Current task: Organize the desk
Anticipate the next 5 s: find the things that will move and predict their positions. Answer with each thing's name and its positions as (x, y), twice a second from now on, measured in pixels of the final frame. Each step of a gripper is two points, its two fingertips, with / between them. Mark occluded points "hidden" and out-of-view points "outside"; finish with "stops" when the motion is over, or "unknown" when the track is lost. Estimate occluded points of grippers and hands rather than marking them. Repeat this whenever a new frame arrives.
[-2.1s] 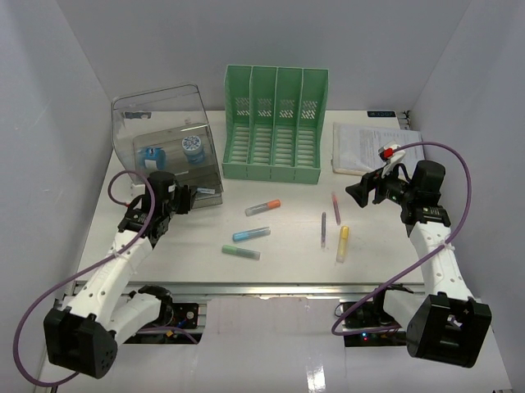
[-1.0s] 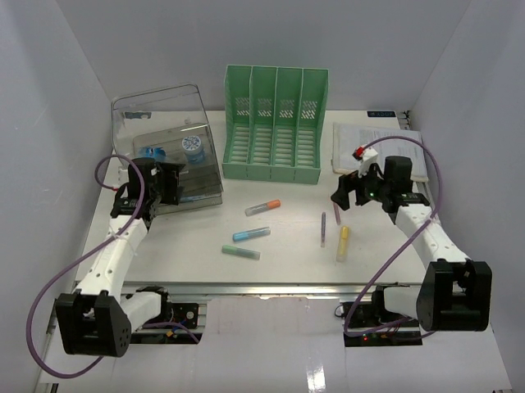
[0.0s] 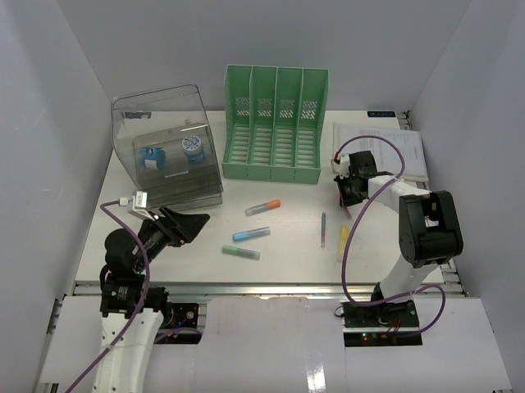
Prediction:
pink pen: (344, 204) (267, 182) hidden hidden hidden hidden hidden hidden hidden hidden hidden
purple pen: (323, 229) (323, 229) (323, 229) hidden (323, 229) (323, 229) (323, 229) (323, 229) (323, 229) (323, 229) (306, 228)
robot's left gripper: (195, 217)/(207, 214) (186, 218)/(199, 216) (153, 226)/(170, 225) (167, 231)/(183, 229) (192, 231)/(200, 227) (193, 230)/(198, 221) (187, 217)/(192, 204) (259, 242)/(277, 236) (310, 225)/(330, 222) (317, 226)/(329, 226) (317, 227)/(319, 227)
robot's right gripper: (341, 204)/(343, 203) (274, 184)/(274, 182) (197, 187)/(196, 186) (189, 195)/(185, 171) (288, 184)/(292, 161) (334, 205)/(345, 193) (341, 201)/(353, 189) (346, 200)/(359, 188) (356, 196)/(373, 188) stops

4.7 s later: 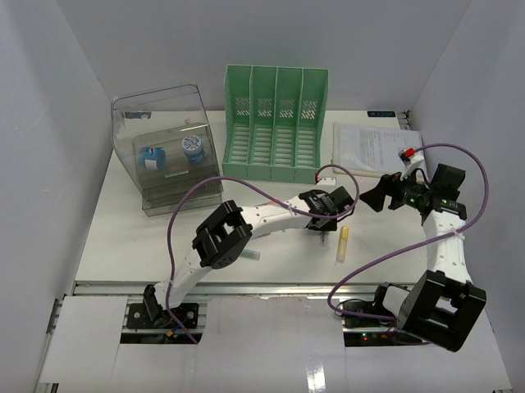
purple pen: (323, 229) (295, 227) (260, 221) (204, 202) (176, 188) hidden hidden hidden hidden hidden hidden
smoky plastic drawer: (180, 192) (180, 192) (180, 192) (180, 192) (180, 192) (180, 192) (180, 192) (180, 187) (179, 175) (177, 170) (176, 166)
robot's left gripper: (318, 226)/(329, 226) (316, 227)/(318, 228) (264, 215)/(266, 214) (197, 207)/(197, 205) (172, 188)/(172, 186) (171, 185)/(170, 174) (171, 182)/(171, 182) (193, 227)/(193, 227) (188, 195)/(188, 190) (186, 194)/(187, 184) (188, 221)/(188, 210)

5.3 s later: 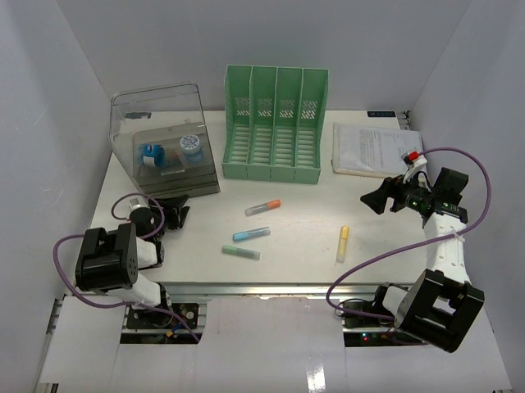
yellow highlighter: (342, 244) (342, 244) (342, 244) (342, 244) (342, 244) (342, 244) (343, 244) (348, 243) hidden hidden (191, 196)
smoky plastic drawer: (177, 175) (177, 175) (177, 174) (181, 196) stops
robot's left gripper: (188, 205)/(187, 195) (184, 194)/(184, 187) (184, 192)/(184, 190) (187, 213)/(185, 201) (189, 232)/(190, 214) (196, 252)/(199, 232) (199, 255)/(201, 235) (201, 257)/(203, 237) (202, 262)/(206, 244) (199, 259)/(204, 241) (201, 257)/(205, 239)
robot's right gripper: (361, 196)/(379, 189) (362, 197)/(379, 190) (362, 197)/(379, 190) (359, 201)/(377, 194) (335, 221)/(357, 212) (332, 235)/(355, 227) (334, 242)/(354, 237) (341, 239)/(347, 237) (272, 210)/(273, 204) (189, 197)/(189, 190) (192, 205)/(191, 180)

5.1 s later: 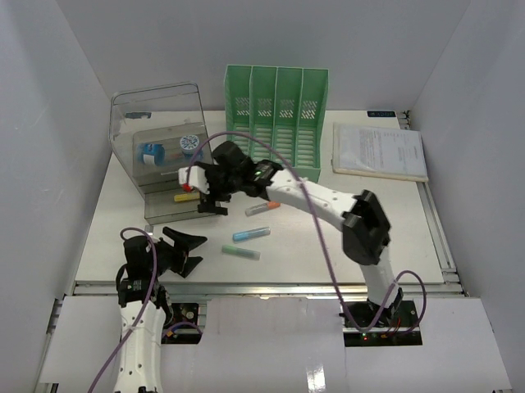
green highlighter: (241, 252) (241, 252) (241, 252) (236, 254) (214, 242) (181, 208) stops
robot's left gripper: (201, 257)/(205, 238) (218, 267)/(229, 248) (230, 262)/(243, 246) (239, 257)/(242, 253) (212, 235)/(214, 230) (178, 208)/(178, 204) (175, 206)/(177, 185) (176, 207)/(188, 191) (174, 222)/(188, 208) (164, 227)/(180, 213) (151, 235)/(165, 217)
robot's right gripper: (206, 210)/(204, 182) (300, 221)/(303, 195) (324, 212)/(332, 187) (327, 211)/(335, 185) (329, 211)/(337, 185) (330, 213)/(336, 186) (295, 258)/(288, 230) (260, 241)/(253, 217) (249, 243)/(244, 226) (239, 236)/(237, 230) (186, 201)/(185, 194)

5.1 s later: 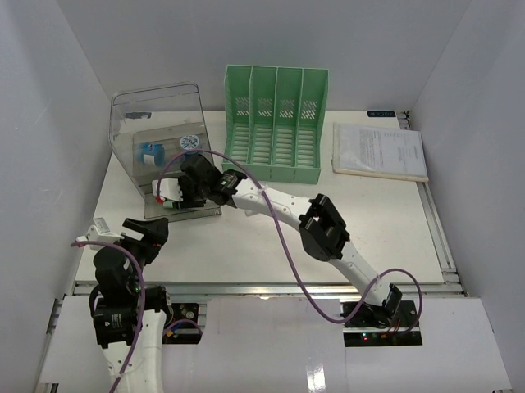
smoky plastic drawer: (181, 200) (181, 200) (181, 200) (181, 200) (181, 200) (181, 200) (180, 194) (179, 185) (177, 175) stops
robot's left gripper: (151, 236)/(164, 218) (164, 237)/(176, 220) (172, 237)/(184, 221) (173, 237)/(184, 221) (183, 255)/(189, 234) (189, 258)/(192, 243) (193, 247)/(193, 245) (189, 229)/(189, 227) (186, 207)/(187, 190) (190, 208)/(195, 192) (185, 195)/(201, 196)
robot's right gripper: (186, 201)/(184, 188) (224, 208)/(217, 183) (260, 214)/(251, 193) (260, 207)/(259, 203) (222, 217)/(220, 211) (187, 205)/(186, 189) (222, 211)/(218, 188) (305, 216)/(306, 209) (316, 209)/(317, 202) (321, 213)/(330, 189) (335, 207)/(353, 189)

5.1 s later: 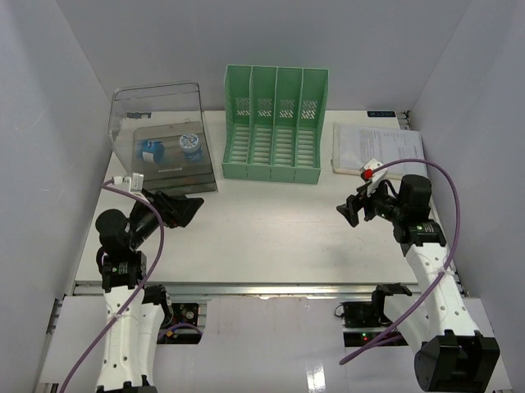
clear document pouch: (379, 151) (379, 151) (379, 151) (379, 151) (378, 150) (376, 156) (376, 190) (378, 222) (377, 230) (357, 202) (331, 164)
robot's left gripper: (186, 196)/(201, 198) (190, 203)/(206, 209) (193, 205)/(209, 211) (193, 206)/(209, 211) (193, 206)/(209, 211) (210, 223)/(219, 220) (266, 228)/(280, 221) (313, 211)/(327, 198) (337, 205)/(342, 199) (350, 196)/(350, 196) (301, 123)/(301, 123)
robot's right gripper: (337, 207)/(356, 189) (351, 207)/(377, 198) (347, 219)/(364, 199) (348, 178)/(351, 155) (348, 170)/(349, 160) (349, 174)/(349, 174) (361, 197)/(361, 197) (351, 212)/(351, 212) (347, 228)/(348, 227) (349, 232)/(354, 212) (350, 220)/(361, 194)

